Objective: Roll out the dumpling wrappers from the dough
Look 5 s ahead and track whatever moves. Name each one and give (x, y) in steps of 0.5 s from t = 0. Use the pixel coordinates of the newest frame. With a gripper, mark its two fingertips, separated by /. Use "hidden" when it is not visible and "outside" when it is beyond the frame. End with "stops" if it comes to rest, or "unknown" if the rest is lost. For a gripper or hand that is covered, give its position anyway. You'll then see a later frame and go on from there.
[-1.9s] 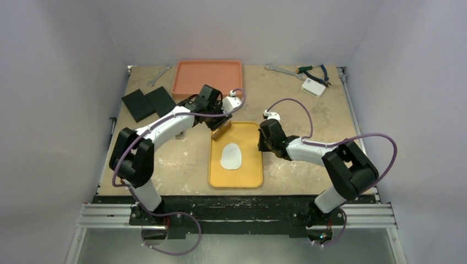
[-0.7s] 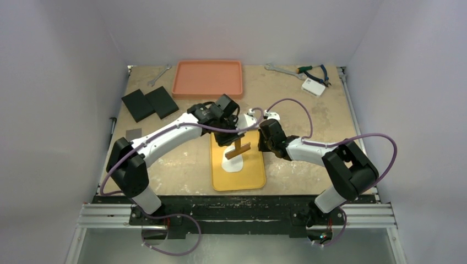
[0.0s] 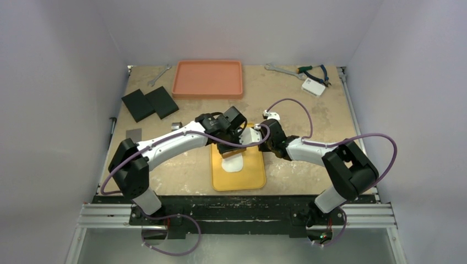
wooden double-ended roller: (233, 144) (233, 155) (235, 152) (234, 144) (235, 148) (236, 154) (238, 152) (241, 145) stops
robot's left gripper: (229, 146)/(229, 150) (229, 162)/(229, 166) (229, 154)/(229, 158) (227, 150)/(227, 154) (230, 151)/(230, 155) (232, 152)/(232, 155) (231, 147)/(230, 156) (222, 121)/(227, 137) (212, 121)/(219, 131) (204, 134)/(215, 139) (213, 138)/(213, 138)
robot's right gripper: (260, 145)/(260, 145) (259, 145)/(260, 145) (249, 137)/(259, 130) (246, 162)/(253, 146) (234, 159)/(240, 143) (231, 159)/(234, 146) (232, 154)/(233, 150) (234, 139)/(237, 135) (240, 128)/(243, 127) (239, 133)/(242, 133) (242, 134)/(245, 135)

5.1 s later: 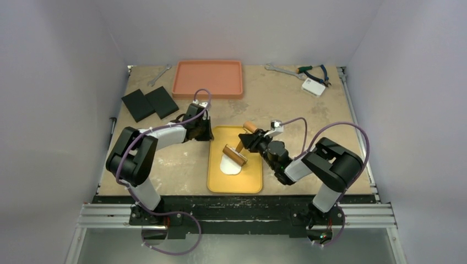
wooden double-ended roller: (241, 144) (247, 142) (234, 147) (232, 148) (239, 144) (238, 148) (244, 146) (240, 149) stops
robot's right gripper: (241, 135)/(244, 135) (247, 134)/(251, 134) (240, 135)/(243, 136) (231, 141)/(235, 141) (235, 140)/(239, 140) (243, 137)/(247, 138) (244, 139)/(248, 139) (249, 135)/(253, 136) (242, 143)/(246, 143) stops

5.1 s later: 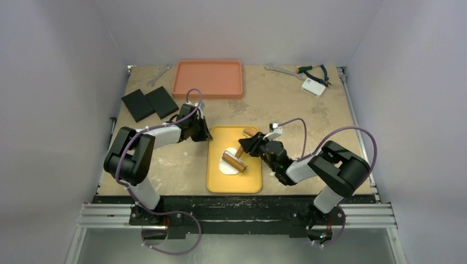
wooden double-ended roller: (241, 150) (241, 150) (236, 153) (233, 154) (232, 154) (230, 159) (230, 162) (238, 148) (241, 145) (248, 138) (245, 140)
robot's right gripper: (243, 141)/(247, 142) (235, 146)/(239, 146) (233, 145)/(237, 145) (235, 146)/(239, 145) (230, 150)/(234, 149) (228, 154)/(232, 153) (223, 157)/(227, 155) (231, 142)/(235, 141) (241, 134)/(244, 134) (246, 129)/(251, 128) (230, 138)/(234, 137)

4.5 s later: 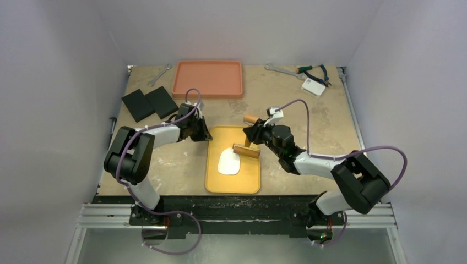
wooden double-ended roller: (249, 137) (244, 140) (240, 144) (236, 147) (246, 143) (265, 122) (280, 117) (284, 128) stops
robot's left gripper: (211, 138)/(211, 138) (211, 138)/(211, 138) (211, 138)/(211, 138) (211, 138)/(211, 138) (211, 138)/(211, 138) (211, 138)/(211, 138) (211, 138)/(211, 138) (207, 137)/(207, 137) (203, 126)/(211, 125) (194, 111)/(203, 119) (183, 118)/(187, 127)
robot's right gripper: (245, 129)/(249, 128) (230, 138)/(234, 137) (240, 134)/(244, 135) (241, 135)/(245, 136) (247, 133)/(252, 134) (258, 112)/(263, 111) (276, 103)/(281, 103) (276, 122)/(280, 122) (283, 115)/(301, 116) (274, 101)/(295, 98) (277, 108)/(298, 105)

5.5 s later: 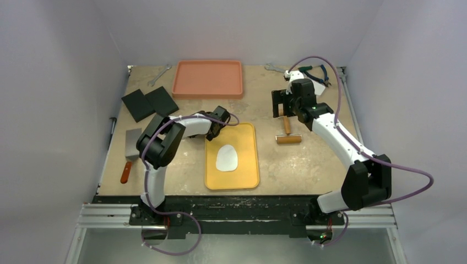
robot's left gripper: (178, 121)/(180, 127) (177, 122)/(177, 122) (204, 106)/(204, 106) (228, 154)/(228, 154) (230, 152)/(230, 152) (228, 150)/(228, 150) (227, 149)/(228, 151) (222, 140)/(225, 143) (220, 150)/(223, 151) (223, 150)/(224, 151) (223, 155)/(224, 155)
robot's right gripper: (275, 109)/(295, 106) (273, 108)/(294, 105) (270, 109)/(289, 105) (267, 113)/(286, 108) (266, 114)/(285, 110) (265, 114)/(284, 110) (264, 115)/(282, 111) (247, 145)/(258, 143) (236, 156)/(241, 156) (233, 153)/(236, 153) (235, 154)/(235, 154)

